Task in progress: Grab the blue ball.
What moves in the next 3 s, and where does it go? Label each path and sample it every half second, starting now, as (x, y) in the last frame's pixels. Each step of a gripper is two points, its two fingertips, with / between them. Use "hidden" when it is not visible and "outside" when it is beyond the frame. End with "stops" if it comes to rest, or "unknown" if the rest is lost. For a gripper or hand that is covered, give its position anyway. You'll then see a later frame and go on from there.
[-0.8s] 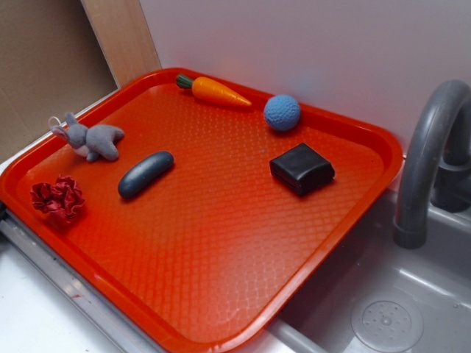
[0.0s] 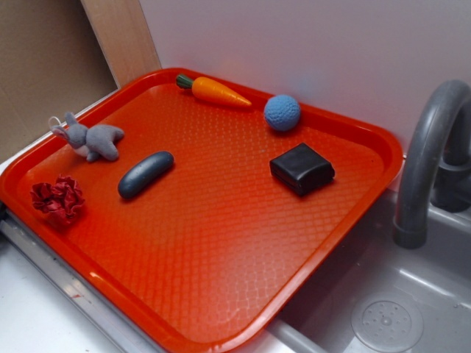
blue dimpled ball: (282, 113) (282, 113) (282, 113) (282, 113) (282, 113) (278, 113) (222, 95)
robot's right gripper: outside (19, 15)/(45, 23) (134, 54)/(160, 55) (244, 76)/(273, 78) (275, 109)/(302, 118) (280, 120)/(297, 128) (220, 90)/(234, 94)

